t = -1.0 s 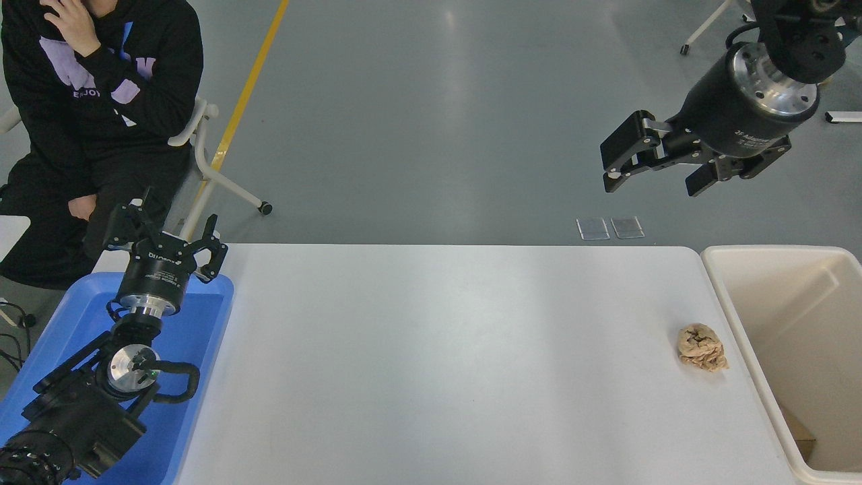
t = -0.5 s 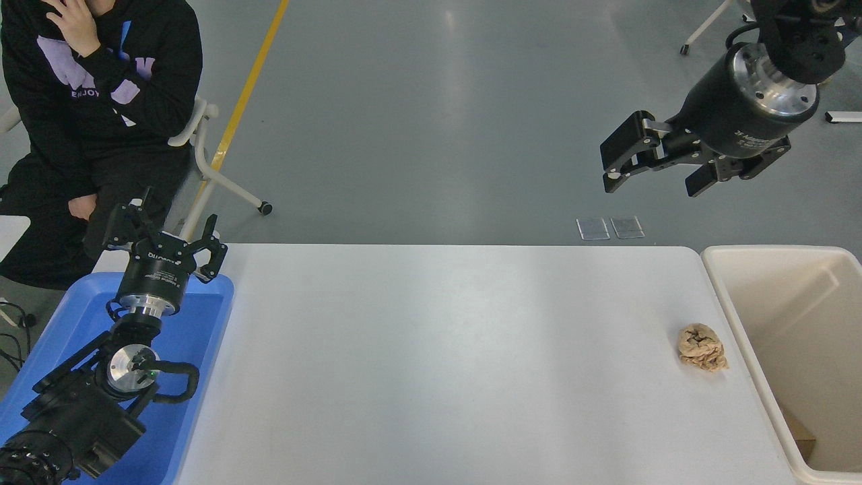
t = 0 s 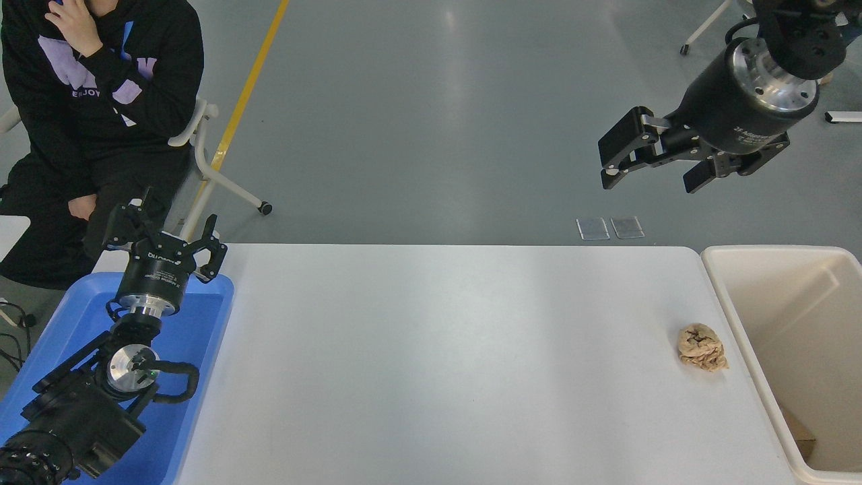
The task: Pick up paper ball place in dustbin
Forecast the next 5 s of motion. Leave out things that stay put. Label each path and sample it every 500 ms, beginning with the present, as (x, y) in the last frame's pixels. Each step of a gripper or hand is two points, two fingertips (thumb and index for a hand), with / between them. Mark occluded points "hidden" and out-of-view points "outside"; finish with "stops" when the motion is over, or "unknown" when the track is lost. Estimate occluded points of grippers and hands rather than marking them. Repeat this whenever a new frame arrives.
crumpled brown paper ball: (702, 348) (702, 348) (702, 348) (702, 348) (702, 348) (700, 348) (695, 348) (692, 350) (704, 341) (692, 345) (666, 308)
right hand: (74, 0)/(57, 0) (74, 0)/(57, 0) (74, 0)/(56, 0) (81, 0)/(57, 0) (94, 0)/(61, 0) (100, 0)/(64, 0) (96, 0)/(62, 0) (78, 0)/(62, 0) (66, 0)/(49, 0) stops
robot's right gripper: (612, 180)/(689, 184) (615, 184)/(691, 188) (622, 224)/(693, 233) (650, 268)/(713, 268) (666, 302)/(723, 309) (690, 325)/(747, 333) (676, 338)/(728, 349) (692, 355)/(692, 355) (706, 345)/(706, 345) (692, 351)/(692, 351) (653, 312)/(653, 312)

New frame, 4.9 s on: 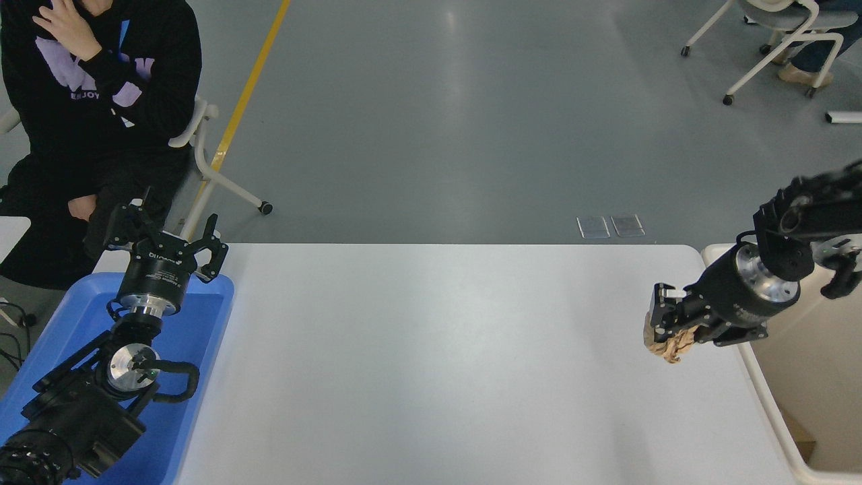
crumpled brown paper ball: (671, 335) (648, 198) (685, 168) (768, 160) (846, 237) (854, 298) (859, 337) hidden hidden hidden hidden
robot's right gripper: (663, 332)/(663, 332) (643, 212)/(643, 212) (677, 178)/(677, 178) (775, 148)/(775, 148) (858, 252)/(858, 252) outside outside outside outside outside (849, 310)/outside

